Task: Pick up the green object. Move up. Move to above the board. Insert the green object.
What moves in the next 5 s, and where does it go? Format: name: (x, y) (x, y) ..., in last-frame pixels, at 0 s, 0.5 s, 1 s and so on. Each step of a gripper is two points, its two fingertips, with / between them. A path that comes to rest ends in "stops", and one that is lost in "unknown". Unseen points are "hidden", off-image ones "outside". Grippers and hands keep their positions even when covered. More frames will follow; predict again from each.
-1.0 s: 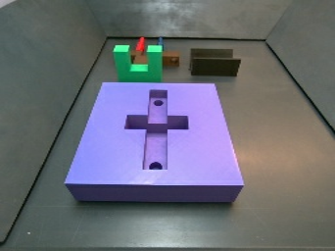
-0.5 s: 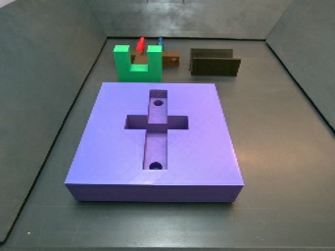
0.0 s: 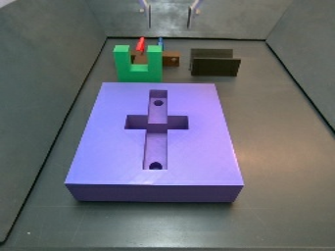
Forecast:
green U-shaped block: (139, 66) (139, 66) (139, 66) (142, 66) (141, 65) (141, 64) (140, 58) (137, 34) (133, 0) hidden hidden
gripper: (188, 27)/(149, 26) (184, 40)/(145, 40) (177, 52)/(139, 52) (166, 61)/(150, 61) (166, 60)/(149, 60) (164, 59)/(148, 59) (165, 58)/(148, 58) (166, 28)/(148, 28) outside outside outside

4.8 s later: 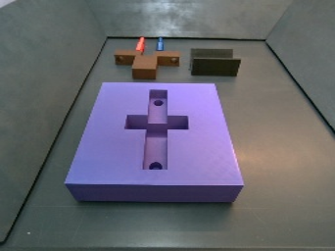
green U-shaped block: hidden (136, 1) (151, 42) (160, 77) (161, 93) (159, 96) (158, 96) (155, 99) (154, 106) (155, 113) (157, 115)
gripper: outside outside (197, 20)/(165, 22) (202, 60)/(174, 62) (199, 81)/(173, 83) (197, 84)/(171, 85) (195, 83)/(170, 83) (190, 86)/(165, 86) (188, 94)/(164, 95) (190, 108)/(167, 109) (191, 108)/(167, 109)

